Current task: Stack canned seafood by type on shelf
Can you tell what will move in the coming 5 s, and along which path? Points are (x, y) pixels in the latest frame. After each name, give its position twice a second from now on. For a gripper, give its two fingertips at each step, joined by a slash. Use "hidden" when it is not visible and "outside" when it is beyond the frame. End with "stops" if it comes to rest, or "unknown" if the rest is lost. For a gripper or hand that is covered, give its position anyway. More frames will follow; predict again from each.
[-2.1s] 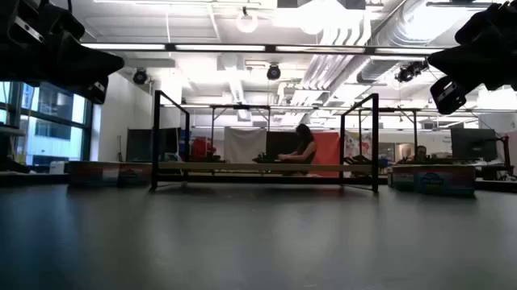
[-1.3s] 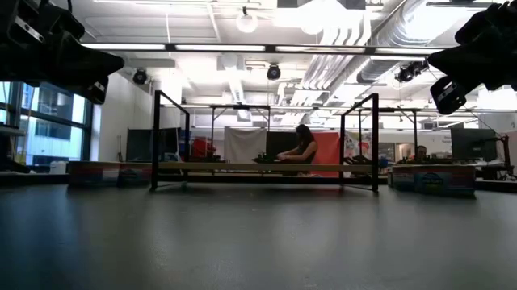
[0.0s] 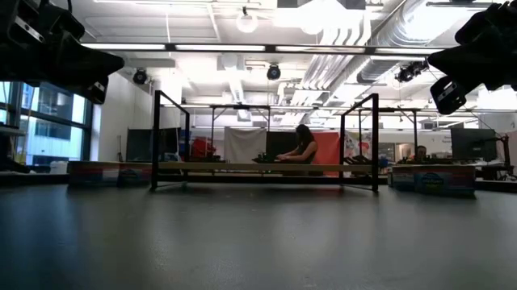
blue and pink salmon can: (444, 180) (444, 180) (444, 180) (444, 180) (444, 180) (433, 180) (375, 180) (347, 180) (320, 180) (317, 180) (315, 180)
left gripper: (124, 60)/(124, 64) (124, 60)/(124, 64) (124, 60)/(124, 64) (124, 60)/(124, 64) (127, 38)/(126, 42) (145, 39)/(144, 43) (205, 46)/(204, 51) (244, 88)/(242, 92) (283, 129)/(280, 133) (291, 142)/(288, 146) (293, 150)/(290, 154)
right gripper: (427, 61)/(427, 57) (427, 61)/(427, 57) (432, 56)/(433, 54) (447, 118)/(451, 118) (441, 164)/(446, 164) (424, 170)/(430, 171) (371, 167)/(376, 168) (372, 171)/(377, 172) (373, 175)/(378, 176) (365, 178)/(369, 179) (352, 181)/(356, 183)

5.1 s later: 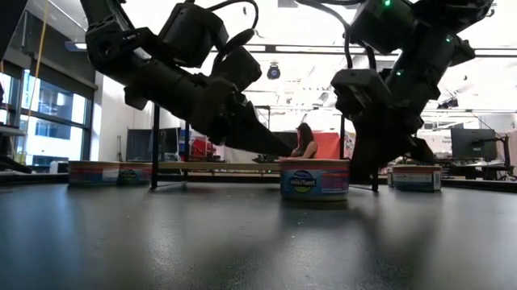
blue and pink salmon can: (314, 180) (296, 174) (269, 163) (233, 162) (218, 157) (243, 137) (269, 116) (305, 124) (326, 141) (331, 146) (333, 150)
left gripper: (293, 151)/(290, 155) (280, 156)/(275, 160) (238, 175)/(234, 179) (190, 126)/(186, 130) (166, 12)/(165, 17) outside outside (209, 5)/(208, 10) stops
right gripper: (349, 182)/(354, 184) (330, 163)/(335, 166) (281, 104)/(285, 108) (239, 51)/(244, 58) (215, 98)/(220, 104) (242, 97)/(246, 102) (269, 95)/(272, 101) (306, 116)/(306, 122) (326, 137)/(326, 143) (331, 139)/(331, 146) (328, 136)/(329, 141)

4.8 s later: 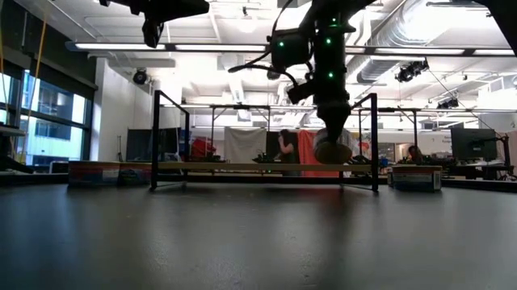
blue and pink salmon can: (417, 179) (417, 179) (417, 179) (417, 179) (414, 179) (397, 180) (381, 181) (351, 181) (317, 181) (304, 181) (282, 169)
left gripper: (209, 6)/(208, 11) (210, 2)/(208, 8) (214, 1)/(212, 3) (217, 0)/(215, 0) outside outside (250, 27)/(248, 34) (263, 68)/(260, 74) (278, 118)/(275, 123) (280, 148)/(277, 153) (253, 168)/(249, 172)
right gripper: (333, 137)/(334, 144) (320, 134)/(322, 137) (406, 129)/(410, 130) (446, 139)/(451, 140) (418, 165)/(423, 166) (401, 165)/(407, 166) (384, 165)/(391, 167) (374, 165)/(382, 166) (367, 164)/(374, 166) (355, 177)/(362, 180) (314, 141)/(321, 145)

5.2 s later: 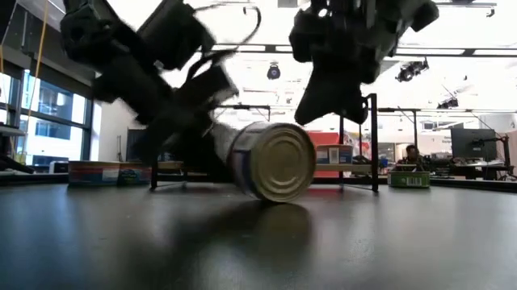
blue and pink salmon can: (271, 163) (243, 161) (237, 161) (237, 159) (258, 141) (292, 125) (293, 141) (297, 146) (296, 152) stops
left gripper: (240, 176)/(235, 180) (194, 149)/(190, 153) (174, 85)/(170, 90) (165, 19)/(163, 25) (176, 2)/(175, 6) (186, 0)/(185, 0) (192, 0)/(190, 2) (195, 0)/(193, 1) (197, 0)/(195, 3) (203, 0)/(201, 3) (213, 0)/(211, 0)
right gripper: (295, 120)/(301, 125) (268, 60)/(274, 66) (244, 83)/(260, 87) (230, 123)/(252, 129) (258, 126)/(266, 135) (292, 118)/(292, 125) (293, 134)/(293, 141) (296, 140)/(296, 147) (303, 145)/(304, 150) (299, 121)/(301, 124) (425, 94)/(429, 96)

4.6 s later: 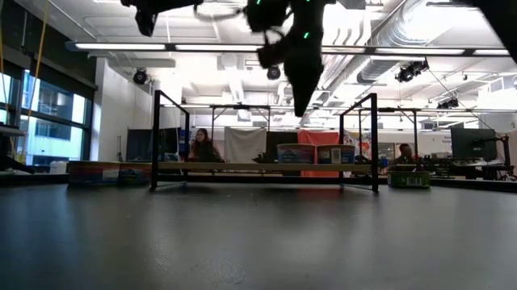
blue and pink salmon can: hidden hidden hidden hidden (311, 182) (306, 182) (303, 182) (303, 182) (295, 164) (280, 163) (280, 163)
left gripper: (204, 0)/(203, 2) (215, 0)/(213, 0) (266, 0)/(263, 0) (273, 0)/(271, 4) (229, 24)/(227, 31) (261, 75)/(259, 82) (293, 122)/(290, 127) (285, 151)/(281, 156) (271, 147)/(266, 157) (239, 179)/(234, 182) (180, 142)/(176, 146)
right gripper: (298, 114)/(300, 118) (457, 89)/(461, 91) outside outside (294, 85)/(304, 90) (395, 119)/(406, 122) (419, 163)/(430, 166) (358, 192)/(368, 196) (328, 147)/(338, 151) (296, 97)/(303, 101) (258, 65)/(274, 81)

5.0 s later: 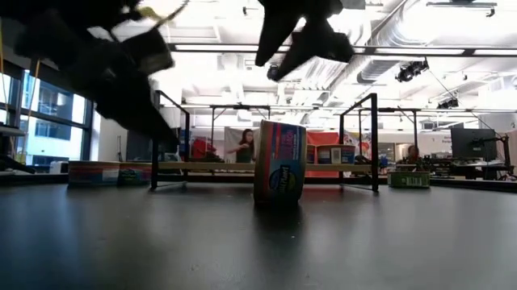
blue and pink salmon can: (280, 163) (280, 163) (298, 148) (315, 134) (323, 104) (319, 91) (299, 108) (308, 116) (323, 117) (327, 128) (316, 127)
left gripper: (180, 142)/(176, 146) (165, 127)/(162, 133) (167, 97)/(164, 103) (169, 67)/(166, 72) (218, 39)/(216, 46) (268, 28)/(265, 35) (264, 53)/(262, 58) (254, 61)/(251, 66) (255, 50)/(253, 55) stops
right gripper: (258, 65)/(274, 81) (263, 104)/(307, 123) (274, 111)/(316, 119) (286, 118)/(326, 115) (310, 88)/(337, 96) (315, 74)/(336, 86) (289, 95)/(311, 100) (296, 106)/(318, 105) (311, 110)/(331, 108) (314, 120)/(334, 118) (303, 118)/(324, 117)

